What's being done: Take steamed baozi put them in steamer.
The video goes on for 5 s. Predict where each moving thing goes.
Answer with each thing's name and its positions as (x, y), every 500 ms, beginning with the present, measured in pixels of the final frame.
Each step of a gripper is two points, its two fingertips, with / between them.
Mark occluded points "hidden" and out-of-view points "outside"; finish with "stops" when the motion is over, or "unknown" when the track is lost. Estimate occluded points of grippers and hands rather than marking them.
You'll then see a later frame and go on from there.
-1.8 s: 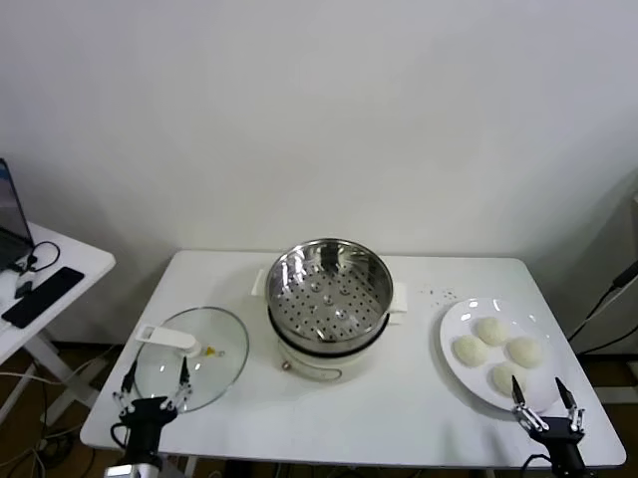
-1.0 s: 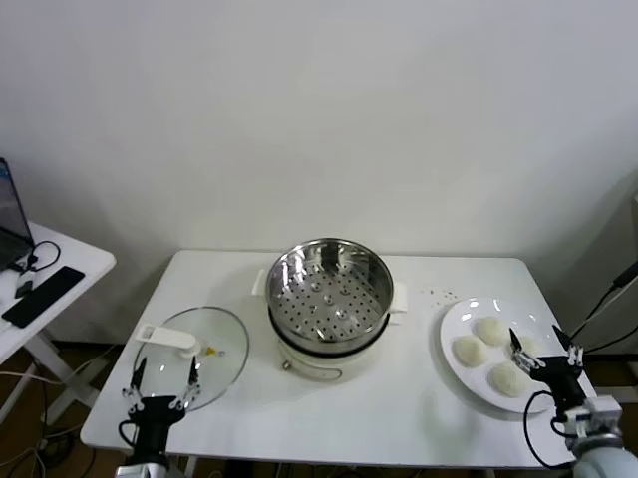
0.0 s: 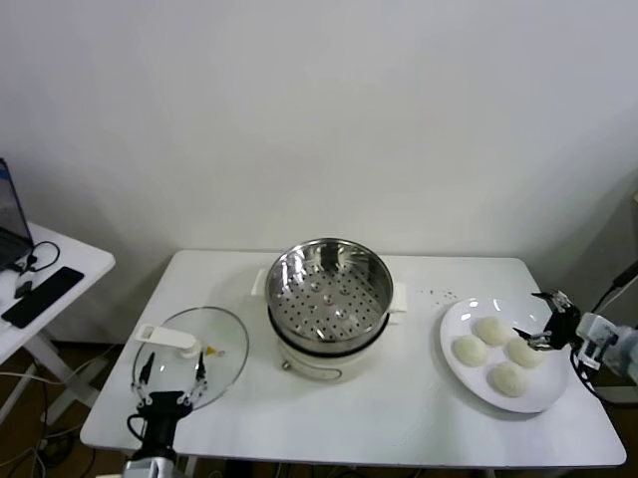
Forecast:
white baozi: (490, 331) (490, 331) (490, 331) (490, 331) (490, 331) (490, 331) (490, 331) (491, 330) (491, 325) (476, 293) (430, 253)
robot's left gripper: (151, 356)/(198, 354) (152, 358)/(199, 357) (151, 362)/(197, 361) (147, 366)/(194, 364) (148, 368)/(194, 368) stops
robot's right gripper: (531, 295)/(514, 330) (503, 299)/(497, 335) (484, 304)/(488, 339) (492, 301)/(504, 335) (499, 305)/(512, 337) (494, 312)/(505, 345) (491, 315)/(500, 347) (491, 319)/(497, 344) (492, 314)/(498, 336) (470, 275)/(479, 297) (412, 232)/(428, 253)

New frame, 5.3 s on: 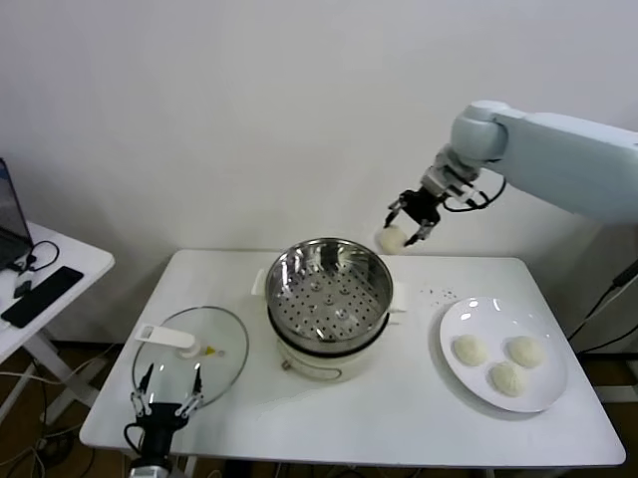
white baozi: (393, 239) (356, 248) (337, 257) (332, 263) (329, 264) (330, 266) stops
robot's right gripper: (373, 231)/(394, 248) (336, 239)/(358, 251) (325, 252)/(348, 261) (321, 257)/(343, 266) (316, 257)/(342, 268) (320, 252)/(347, 263) (342, 240)/(369, 255) (407, 251)/(431, 274) (446, 289)/(463, 322) (467, 318)/(479, 352) (472, 331)/(483, 365)

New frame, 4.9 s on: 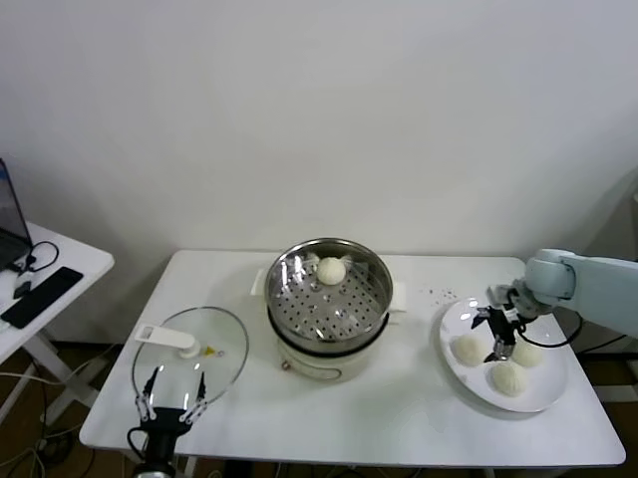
white baozi: (470, 350) (470, 350) (470, 350) (468, 348) (467, 346) (460, 322) (431, 270) (360, 253) (331, 270) (306, 284) (302, 290)
robot's right gripper: (472, 330)/(483, 364) (471, 332)/(481, 365) (468, 334)/(478, 366) (468, 335)/(476, 362) (467, 331)/(476, 356) (457, 304)/(468, 329) (423, 252)/(433, 279) (353, 243)/(361, 270) (319, 259)/(326, 284) (305, 274)/(312, 298) (299, 279)/(307, 302)

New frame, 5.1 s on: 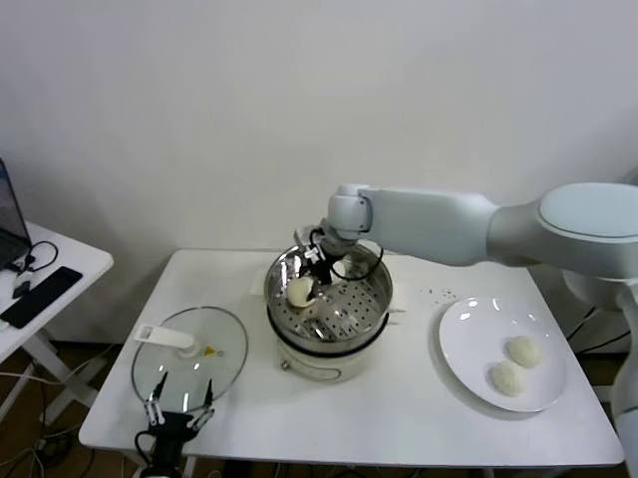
robot's right gripper: (298, 280)/(306, 304) (295, 274)/(307, 306) (324, 265)/(338, 298) (399, 275)/(416, 310) (453, 307)/(473, 342) (484, 338)/(504, 376) (503, 353)/(523, 392) (508, 358)/(526, 397) (507, 359)/(522, 397) (504, 362)/(518, 399) (501, 359)/(515, 393)

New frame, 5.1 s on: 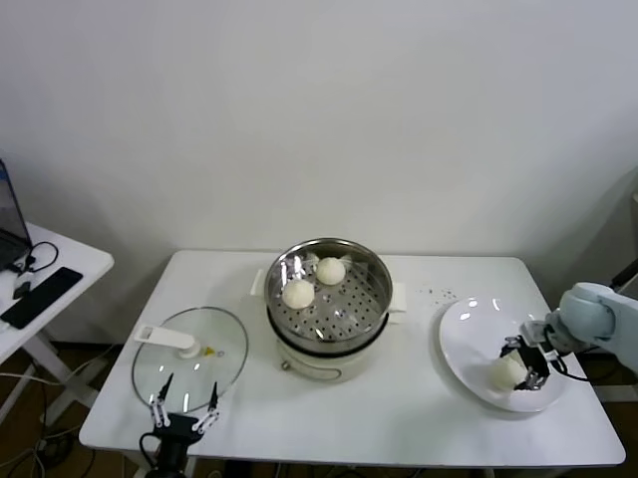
white baozi: (507, 373) (475, 333) (442, 293) (407, 277) (367, 299) (339, 314) (329, 319) (323, 323) stops
robot's right gripper: (499, 357)/(513, 390) (482, 325)/(500, 356) (444, 269)/(469, 298) (376, 267)/(409, 290) (338, 294)/(372, 310) (318, 311)/(350, 324) (308, 318)/(339, 331) (306, 321)/(339, 334) (313, 309)/(351, 324) (371, 271)/(406, 296) (454, 269)/(480, 303)

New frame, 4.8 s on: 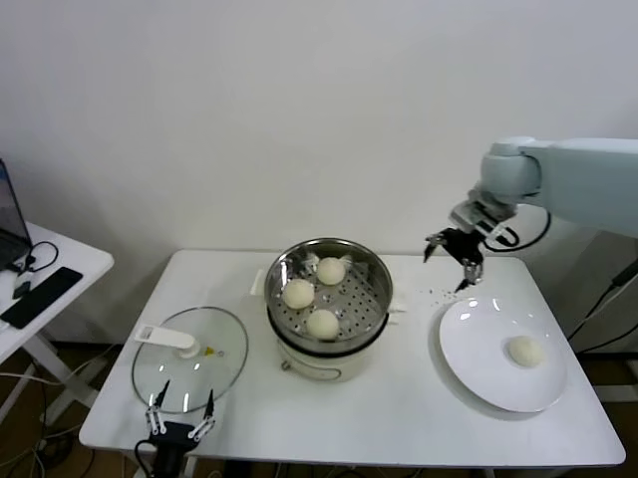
white baozi: (525, 352) (525, 352) (525, 352) (525, 352) (525, 352) (525, 352) (524, 347) (523, 342) (496, 309) (438, 274) (389, 269)
robot's right gripper: (424, 264)/(453, 295) (488, 285)/(510, 321) (515, 310)/(535, 347) (524, 324)/(541, 360) (524, 330)/(538, 366) (523, 332)/(535, 367) (521, 335)/(532, 366) (521, 331)/(532, 360) (495, 300)/(507, 329) (439, 257)/(451, 287) (390, 255)/(401, 285)

